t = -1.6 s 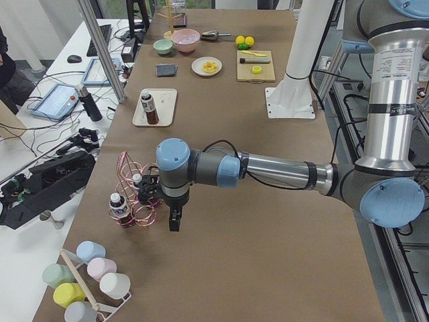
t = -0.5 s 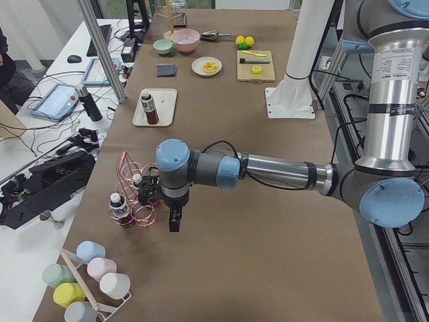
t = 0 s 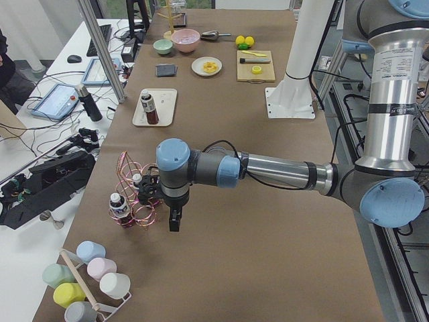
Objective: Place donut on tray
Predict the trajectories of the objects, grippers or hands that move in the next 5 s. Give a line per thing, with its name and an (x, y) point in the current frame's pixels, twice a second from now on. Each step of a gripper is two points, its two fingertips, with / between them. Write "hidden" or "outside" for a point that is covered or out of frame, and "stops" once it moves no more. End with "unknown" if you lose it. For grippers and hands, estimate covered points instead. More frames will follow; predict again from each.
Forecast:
right gripper: outside outside outside (212, 19)/(213, 16) (209, 33)/(209, 30) (207, 47)/(208, 44) (207, 54)/(207, 51) (207, 58)/(208, 54) (208, 61)/(208, 58) (209, 60)/(210, 58) (208, 56)/(208, 55)

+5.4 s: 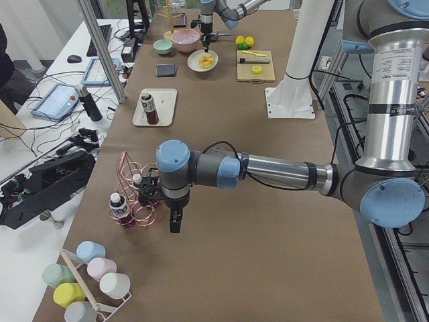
white plate with yellow donut: (202, 60) (188, 66) (174, 72) (161, 79) (157, 89) (155, 95) (155, 98) stops
right gripper: (206, 52)/(206, 51) (193, 58)/(193, 56) (179, 63)/(179, 62) (166, 69)/(166, 67) (162, 79)/(163, 77) (161, 85)/(162, 83) (161, 88)/(161, 85) (160, 89)/(161, 85) (166, 82)/(167, 78) (185, 56)/(186, 53) (205, 31)/(205, 28)

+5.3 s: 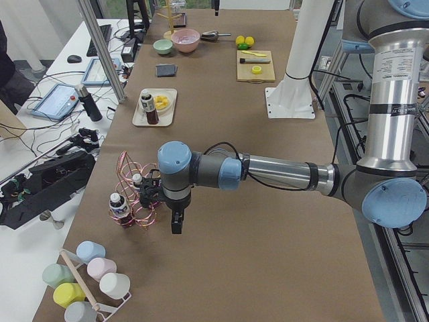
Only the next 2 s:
right gripper: (217, 16)/(217, 13) (222, 11)/(223, 8) (224, 8)/(225, 5) stops

